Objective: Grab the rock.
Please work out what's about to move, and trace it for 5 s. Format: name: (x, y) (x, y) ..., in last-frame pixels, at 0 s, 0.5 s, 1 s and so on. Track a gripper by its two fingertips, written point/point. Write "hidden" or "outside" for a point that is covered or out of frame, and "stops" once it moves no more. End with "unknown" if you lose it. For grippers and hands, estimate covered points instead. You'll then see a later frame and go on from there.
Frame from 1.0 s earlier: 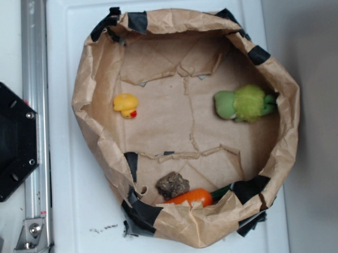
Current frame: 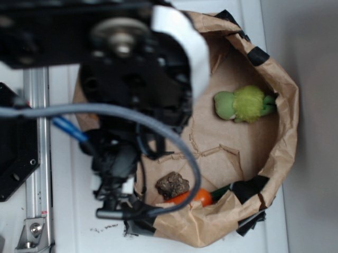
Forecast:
brown rock: (173, 185) (173, 185) (173, 185) (173, 185) (173, 185) (178, 187) (196, 193) (197, 192) (199, 192) hidden hidden
orange toy carrot: (192, 199) (192, 199) (192, 199) (191, 200) (189, 200) (192, 202) (202, 209) (202, 210) (202, 210) (197, 211) (206, 211)
black robot gripper: (132, 100)/(166, 105) (169, 107)/(206, 118) (172, 108)/(208, 120) (163, 134)/(198, 149) (154, 159)/(189, 178) (164, 168)/(196, 184) (177, 178)/(210, 191) (178, 176)/(211, 189) (180, 173)/(212, 187) (178, 182)/(212, 195) (185, 186)/(217, 197)

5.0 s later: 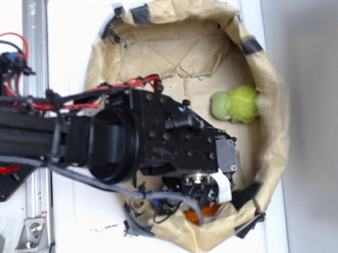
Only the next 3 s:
orange toy carrot: (206, 211) (207, 209) (207, 209) (208, 210) (207, 210) (201, 197) (194, 184)
black robot gripper: (185, 186)/(217, 197) (193, 152)/(224, 166) (193, 157)/(226, 174) (199, 177)/(229, 193) (202, 177)/(226, 189) (192, 144)/(216, 155) (182, 111)/(206, 121)

